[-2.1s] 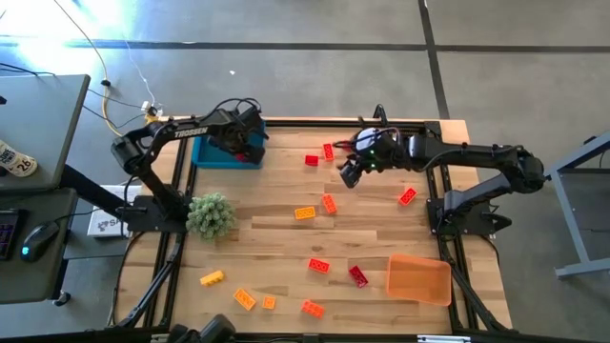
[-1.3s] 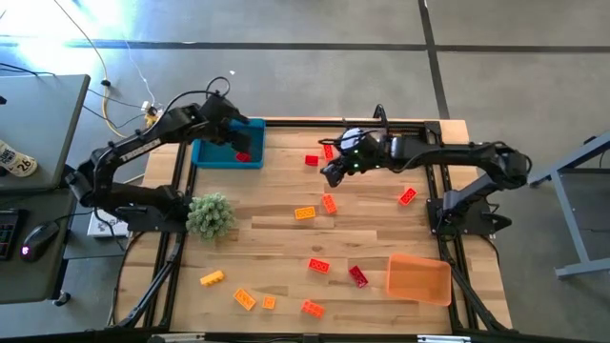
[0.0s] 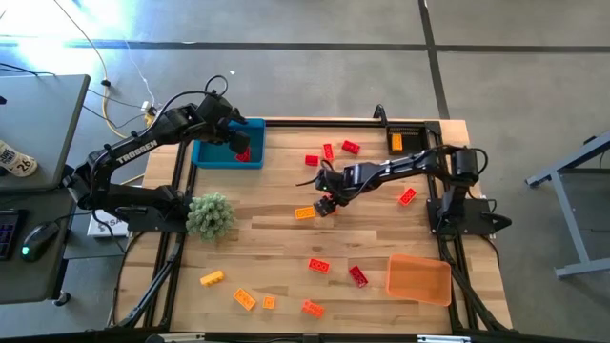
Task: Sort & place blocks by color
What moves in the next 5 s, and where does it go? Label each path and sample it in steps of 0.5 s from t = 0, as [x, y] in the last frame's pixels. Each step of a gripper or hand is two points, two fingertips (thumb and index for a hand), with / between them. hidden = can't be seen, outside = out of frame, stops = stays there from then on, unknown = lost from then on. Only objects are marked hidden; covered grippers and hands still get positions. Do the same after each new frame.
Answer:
orange block: [329, 203] [329, 203] hidden hidden hidden [387, 252] [405, 273] [407, 276] [407, 278] [405, 281] hidden
robot's left gripper: [232, 134]/[242, 139] [232, 134]/[242, 139] [235, 135]/[244, 142] [235, 135]/[244, 143] [243, 146]/[252, 153] [262, 163]/[270, 170] [279, 173]/[285, 181] [285, 188]/[290, 196] [293, 215]/[298, 225] [294, 210]/[299, 222] [296, 199]/[298, 213]
robot's right gripper: [325, 209]/[335, 202] [328, 209]/[333, 206] [327, 210]/[333, 208] [341, 225]/[347, 223] [365, 238]/[371, 235] [390, 260]/[395, 255] [410, 280]/[415, 274] [415, 282]/[419, 276] [414, 287]/[419, 281] [405, 293]/[413, 283] [391, 282]/[401, 274]

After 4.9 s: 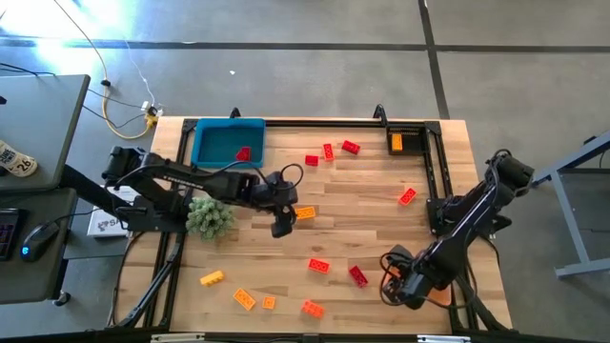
yellow block: [305, 212] [305, 212] [305, 212] [305, 212] [305, 212] [307, 210] [311, 196] [316, 185] [326, 177] [351, 164] [384, 145]
robot's left gripper: [296, 202]/[298, 215] [298, 197]/[300, 212] [299, 206]/[300, 221] [303, 207]/[304, 222] [302, 208]/[302, 216] [304, 206]/[304, 213] [316, 193]/[315, 201] [321, 181]/[322, 189] [320, 171]/[321, 181] [315, 157]/[319, 170] [313, 153]/[318, 165]
robot's right gripper: [393, 287]/[402, 278] [378, 258]/[390, 252] [367, 245]/[379, 240] [363, 244]/[376, 239] [354, 238]/[366, 235] [341, 222]/[352, 222] [324, 201]/[334, 201] [323, 184]/[329, 183] [327, 175]/[330, 174] [351, 162]/[354, 161] [389, 139]/[393, 137]

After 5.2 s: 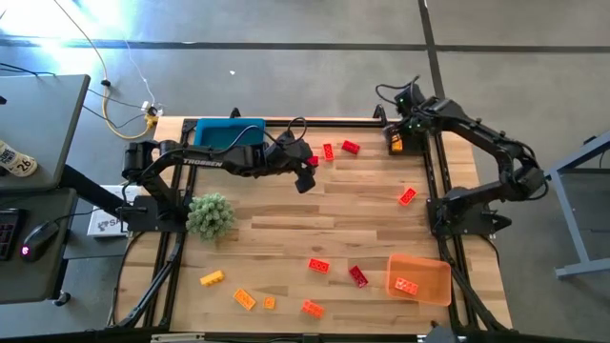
yellow block: [397, 138] [401, 138] [405, 138] [407, 139] [409, 143] hidden [409, 143] stops
robot's left gripper: [313, 153]/[318, 165] [312, 151]/[317, 163] [312, 150]/[317, 162] [311, 151]/[316, 163] [303, 155]/[308, 168] [288, 160]/[292, 173] [272, 180]/[275, 193] [271, 201]/[270, 215] [267, 222]/[266, 236] [257, 243]/[259, 256] [251, 252]/[254, 266]
robot's right gripper: [400, 131]/[405, 130] [409, 128]/[414, 127] [406, 135]/[411, 134] [405, 135]/[413, 133] [399, 139]/[408, 138] [376, 153]/[385, 153] [346, 172]/[354, 171] [344, 188]/[352, 188] [343, 202]/[349, 199] [327, 213]/[330, 205] [314, 233]/[316, 221]

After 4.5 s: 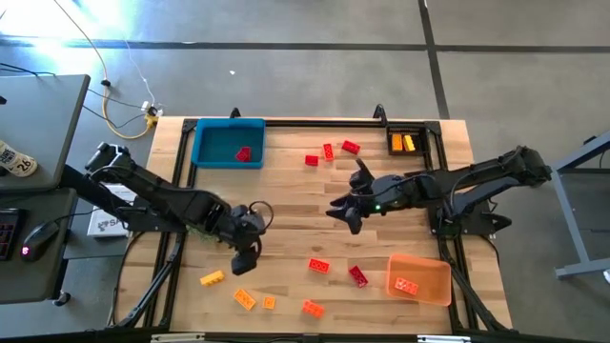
red-orange block: [318, 266] [318, 266] [318, 266] [318, 266] [318, 266] [317, 266] [320, 264] [327, 258] [350, 250] [380, 255] [406, 264]
robot's left gripper: [257, 243]/[259, 256] [251, 252]/[254, 266] [253, 250]/[257, 263] [254, 247]/[258, 260] [255, 247]/[259, 260] [255, 247]/[259, 261] [255, 247]/[259, 261] [260, 238]/[263, 253] [267, 220]/[270, 235] stops
robot's right gripper: [327, 213]/[330, 205] [314, 233]/[316, 221] [319, 262]/[321, 250] [322, 271]/[323, 259] [321, 273]/[322, 260] [320, 274]/[322, 262] [319, 272]/[319, 264] [327, 268]/[330, 262] [347, 255]/[351, 250] [380, 260]/[385, 255] [410, 273]/[415, 268]

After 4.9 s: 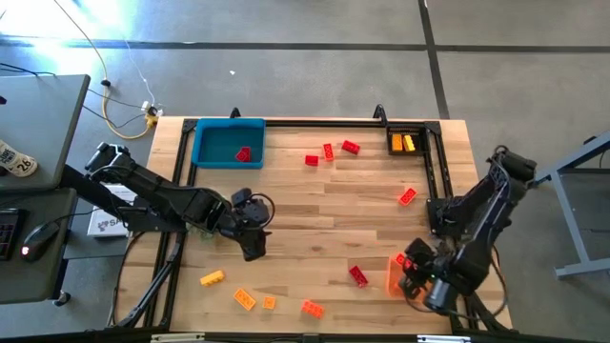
red-orange block: [405, 262] [409, 272] [414, 279] [417, 276] stops
yellow block: [244, 299] [244, 299] [244, 299] [244, 299] hidden hidden hidden hidden hidden [289, 224] [294, 219]
robot's left gripper: [268, 218]/[271, 233] [267, 219]/[272, 233] [264, 232]/[267, 246] [248, 266]/[242, 282] [244, 281]/[235, 295] [246, 288]/[237, 301] [248, 292]/[240, 303] [250, 289]/[246, 295] [271, 252]/[269, 259] [281, 226]/[279, 233] [298, 207]/[295, 214]
robot's right gripper: [406, 270]/[411, 265] [420, 279]/[425, 274] [421, 284]/[431, 273] [412, 275]/[423, 266] [401, 266]/[413, 257] [400, 265]/[411, 255] [400, 265]/[411, 255] [386, 266]/[397, 257] [352, 252]/[364, 247] [317, 227]/[326, 223] [310, 213]/[319, 211]

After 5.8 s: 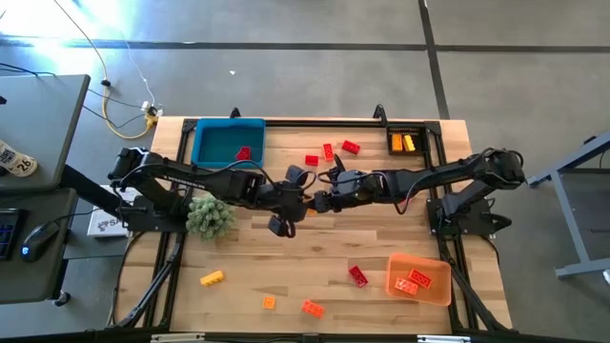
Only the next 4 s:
yellow block: [310, 206] hidden hidden hidden hidden hidden hidden [413, 142] [417, 143]
hand on the left: outside outside outside outside outside outside [271, 341]/[266, 335] [268, 337]/[264, 330] [263, 333]/[257, 325]
robot's left gripper: [311, 199]/[308, 206] [314, 189]/[310, 202] [312, 176]/[310, 191] [306, 150]/[306, 164] [305, 141]/[306, 155] [310, 149]/[312, 162] [314, 154]/[315, 166] [313, 148]/[315, 160] [309, 146]/[312, 158]
robot's right gripper: [305, 204]/[312, 204] [308, 201]/[310, 201] [330, 191]/[333, 190] [365, 164]/[369, 163] [390, 141]/[394, 140] [401, 135]/[405, 134] [399, 139]/[403, 138] [397, 139]/[404, 137] [389, 142]/[398, 140]

